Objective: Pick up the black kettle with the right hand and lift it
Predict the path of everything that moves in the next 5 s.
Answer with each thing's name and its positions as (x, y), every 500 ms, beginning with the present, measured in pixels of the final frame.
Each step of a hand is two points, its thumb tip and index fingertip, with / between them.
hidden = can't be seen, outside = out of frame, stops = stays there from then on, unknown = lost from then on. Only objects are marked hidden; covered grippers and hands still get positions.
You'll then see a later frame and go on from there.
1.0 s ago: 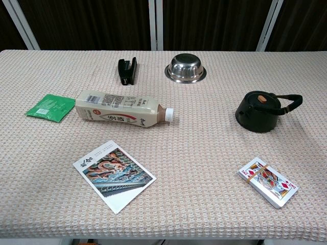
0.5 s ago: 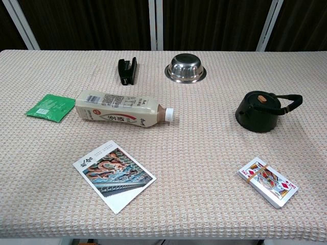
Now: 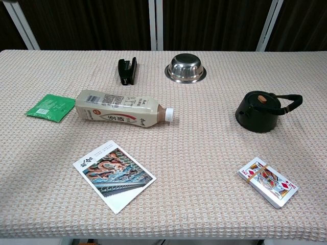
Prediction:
black kettle: (261, 111) (261, 111) (261, 111) (261, 111) (261, 111) (261, 111) (266, 114) stops
right robot hand: outside outside (325, 120)/(286, 74) (317, 134)/(283, 91) (307, 142)/(272, 106) (301, 146)/(273, 106) (298, 142)/(271, 109) (297, 140)/(282, 113) (296, 144)/(287, 122) (296, 149)/(291, 129) (296, 147)/(304, 128)

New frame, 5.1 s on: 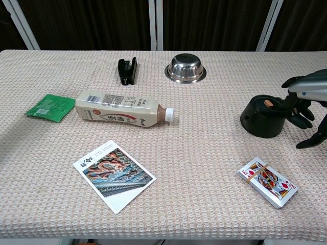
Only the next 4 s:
black kettle: (266, 115) (272, 117) (280, 102) (281, 82) (283, 81) (281, 76) (277, 69) (270, 71) (269, 73)
right robot hand: (296, 147)/(306, 128) (286, 129)/(311, 105) (273, 98)/(307, 71) (269, 71)/(308, 48) (269, 62)/(308, 47) (265, 55)/(301, 46) (257, 56)/(287, 46) (252, 62)/(277, 50) (255, 68)/(277, 52)

